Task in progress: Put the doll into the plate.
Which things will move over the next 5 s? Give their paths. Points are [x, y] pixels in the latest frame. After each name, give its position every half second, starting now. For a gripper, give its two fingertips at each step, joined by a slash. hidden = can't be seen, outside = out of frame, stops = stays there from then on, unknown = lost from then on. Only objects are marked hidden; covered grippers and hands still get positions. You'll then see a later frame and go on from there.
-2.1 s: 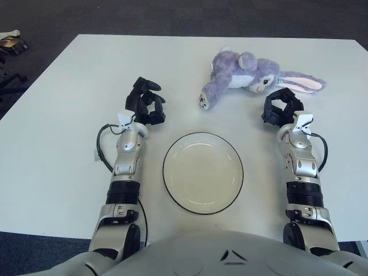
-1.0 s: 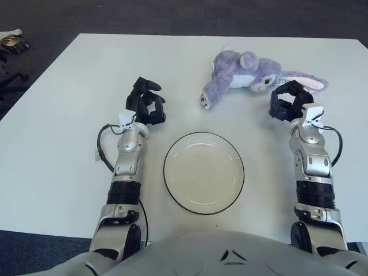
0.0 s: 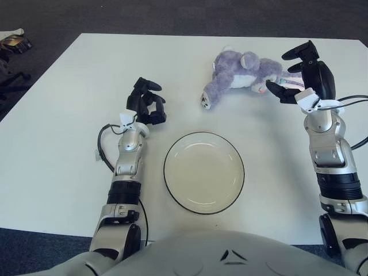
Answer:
right gripper: [266, 82]/[282, 57] [263, 87]/[275, 53] [260, 83]/[268, 44] [252, 80]/[257, 39] [247, 77]/[251, 36] [243, 73]/[248, 34] [240, 75]/[245, 40] [239, 78]/[243, 47] [238, 79]/[242, 51] [237, 82]/[242, 53] [237, 86]/[242, 56]

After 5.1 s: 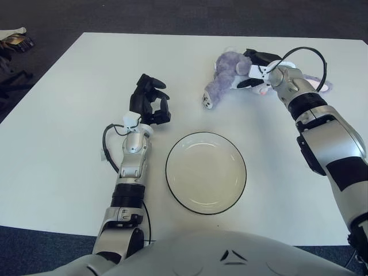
purple plush rabbit: [252, 77] [251, 78] [251, 79] [251, 80] [251, 80] [251, 79] [250, 78] [248, 76] [246, 74] [240, 72] [232, 71]
left gripper: [163, 97]/[166, 87] [163, 97]/[166, 87] [163, 97]/[166, 87] [163, 97]/[166, 87] [163, 97]/[165, 87] [163, 97]/[165, 87] [162, 96]/[164, 87] [161, 96]/[162, 86] [159, 95]/[160, 85] [157, 95]/[157, 86] [154, 94]/[154, 87]
right gripper: [237, 86]/[242, 57] [237, 87]/[242, 58] [237, 88]/[242, 59] [237, 88]/[243, 60] [238, 86]/[246, 60] [238, 84]/[249, 60] [239, 82]/[251, 60] [239, 80]/[252, 58] [240, 79]/[253, 56] [236, 78]/[249, 50] [236, 80]/[242, 44]

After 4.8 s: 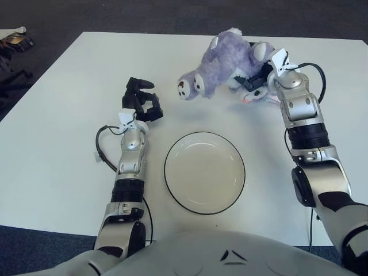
purple plush rabbit: [234, 70] [229, 73] [228, 84] [228, 97] [230, 113] [232, 120] [235, 124] [233, 119] [231, 108] [234, 105] [236, 105]
left gripper: [155, 94]/[154, 87] [154, 93]/[153, 86] [153, 91]/[152, 85] [154, 89]/[153, 84] [155, 89]/[154, 82] [158, 89]/[157, 82] [167, 93]/[166, 81] [174, 100]/[172, 80] [178, 108]/[175, 70] [177, 112]/[172, 63] [179, 109]/[170, 52]
right gripper: [235, 78]/[244, 46] [239, 83]/[239, 40] [246, 93]/[236, 44] [253, 101]/[233, 50] [257, 104]/[237, 61] [259, 105]/[240, 67] [260, 106]/[239, 70] [261, 109]/[239, 71] [262, 112]/[240, 70] [255, 114]/[240, 68] [257, 116]/[240, 73]

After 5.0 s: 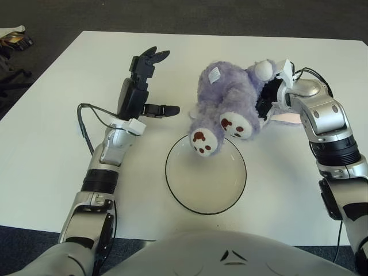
purple plush rabbit: [236, 105] [238, 108] [238, 107] [236, 105] [235, 106] [234, 108] [235, 108] [234, 110] [233, 113] [232, 116] [232, 118]
left gripper: [179, 109]/[170, 52] [188, 114]/[178, 48] [196, 119]/[194, 52] [202, 125]/[211, 55] [213, 130]/[227, 57] [214, 124]/[226, 55] [215, 121]/[222, 51] [212, 117]/[226, 55] [210, 115]/[230, 63] [209, 116]/[236, 82] [210, 117]/[236, 90]
right gripper: [257, 116]/[240, 73] [256, 116]/[240, 76] [246, 111]/[238, 74] [236, 106]/[235, 73] [232, 106]/[233, 74] [231, 108]/[233, 76] [232, 109]/[234, 77] [233, 111]/[235, 78] [236, 114]/[236, 79] [246, 118]/[237, 81] [249, 120]/[237, 84]

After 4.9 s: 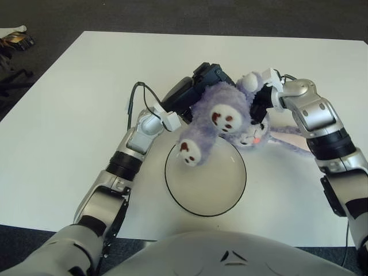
purple plush rabbit: [232, 118] [232, 119] [232, 119] [232, 116] [237, 110] [236, 106] [232, 102] [227, 95] [222, 89] [218, 85] [215, 79]
left gripper: [210, 116]/[236, 88] [210, 121]/[235, 97] [210, 118]/[235, 92] [210, 115]/[235, 88] [213, 110]/[237, 81] [212, 106]/[234, 78] [209, 103]/[229, 72] [203, 98]/[219, 64] [197, 94]/[211, 57] [195, 91]/[206, 54] [194, 90]/[201, 53]
right gripper: [250, 121]/[237, 84] [247, 119]/[233, 85] [249, 119]/[234, 84] [250, 118]/[235, 81] [249, 109]/[240, 75] [242, 106]/[236, 70] [241, 102]/[242, 57] [250, 98]/[249, 57] [257, 97]/[254, 58] [260, 99]/[257, 59] [260, 103]/[257, 60]

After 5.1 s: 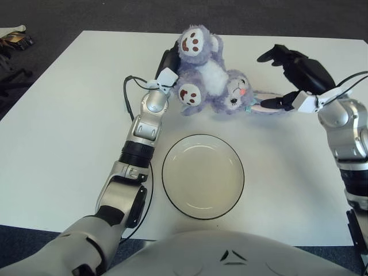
purple plush rabbit: [214, 78] [213, 72] [213, 70] [213, 70] [213, 69] [214, 70] [216, 70] [215, 72] stops
left gripper: [194, 90]/[200, 52] [195, 88]/[195, 50] [197, 88]/[192, 49] [196, 87]/[191, 48] [198, 86]/[191, 48] [199, 86]/[192, 48] [200, 86]/[193, 48] [199, 88]/[193, 50] stops
right gripper: [260, 104]/[257, 60] [256, 112]/[252, 70] [251, 114]/[247, 70] [247, 116]/[244, 71] [244, 113]/[244, 68] [242, 111]/[242, 66] [240, 109]/[240, 63] [240, 110]/[239, 63] stops

